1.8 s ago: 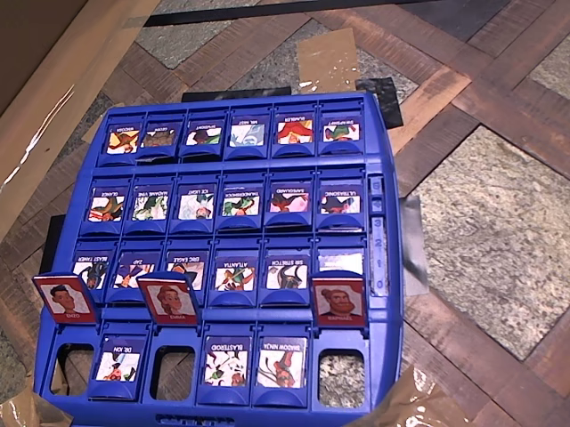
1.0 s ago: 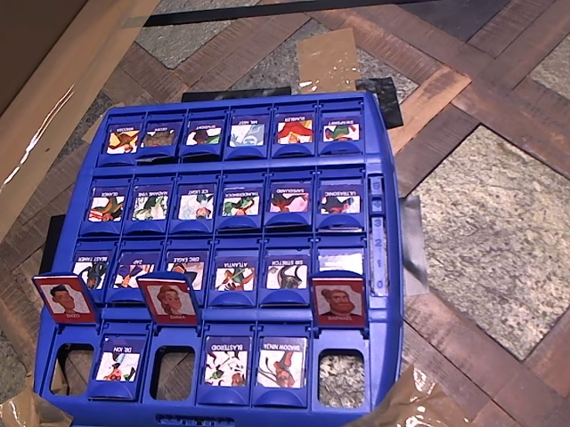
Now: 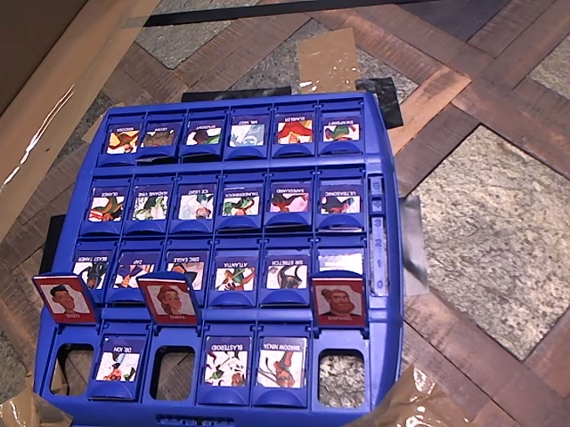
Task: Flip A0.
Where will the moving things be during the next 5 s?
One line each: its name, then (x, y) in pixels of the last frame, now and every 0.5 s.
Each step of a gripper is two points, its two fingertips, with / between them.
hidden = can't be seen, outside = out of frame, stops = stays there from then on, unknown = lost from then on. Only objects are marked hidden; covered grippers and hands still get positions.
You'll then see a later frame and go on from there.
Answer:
blue flip tile with Enzo card: (68, 300) (68, 300) (68, 300) (68, 300) (68, 300) (68, 300) (68, 300) (68, 301) (67, 338) (67, 362) (67, 362)
red robot gripper: outside outside outside outside (31, 208)/(37, 193) (84, 206)/(90, 191) (92, 229)/(98, 215) (77, 259)/(84, 246) (72, 317)/(79, 303) outside outside

